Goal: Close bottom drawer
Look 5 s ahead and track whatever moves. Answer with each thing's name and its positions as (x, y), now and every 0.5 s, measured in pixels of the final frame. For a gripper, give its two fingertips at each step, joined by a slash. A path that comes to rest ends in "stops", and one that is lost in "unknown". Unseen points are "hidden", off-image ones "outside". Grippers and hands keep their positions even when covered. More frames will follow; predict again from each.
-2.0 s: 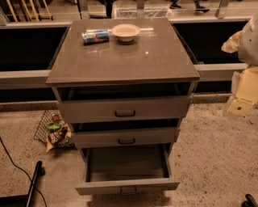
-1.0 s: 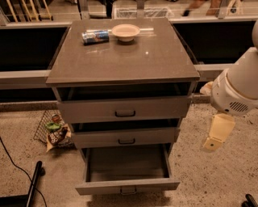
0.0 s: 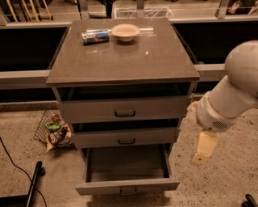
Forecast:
robot gripper: (187, 109)/(193, 163) (176, 127)/(181, 179) (169, 138)/(174, 187) (163, 146)/(169, 192) (158, 153)/(164, 197) (154, 158)/(161, 201) (150, 163)/(158, 204) (146, 171)/(157, 205) (143, 180)/(155, 205) (144, 187)/(151, 205) (144, 195)/(148, 204)

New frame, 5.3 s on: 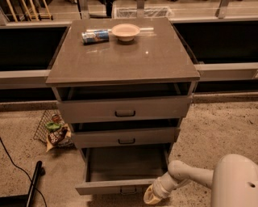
grey drawer with black handle: (127, 169) (127, 169) (127, 169) (127, 168) (127, 166) (127, 164) (127, 164) (127, 164) (126, 162) (126, 160) (126, 158)
robot gripper: (144, 200)/(146, 203) (148, 197)/(149, 200) (149, 196)/(150, 199) (148, 193)/(152, 201) (148, 185)/(158, 204) (147, 180)/(162, 205) (146, 182)/(157, 205) (149, 184)/(153, 193) (151, 183)/(152, 186) (151, 181)/(153, 184) (152, 178)/(153, 181)

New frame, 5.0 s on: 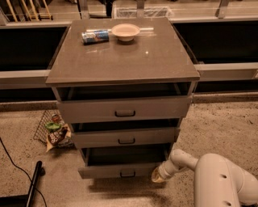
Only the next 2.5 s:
grey drawer with black handle: (126, 158) (126, 158) (126, 155) (126, 152) stops
robot gripper: (152, 178)/(153, 181) (151, 174)/(154, 186) (151, 168)/(157, 190) (152, 162)/(159, 192) (153, 159)/(159, 189) (154, 157)/(159, 186)

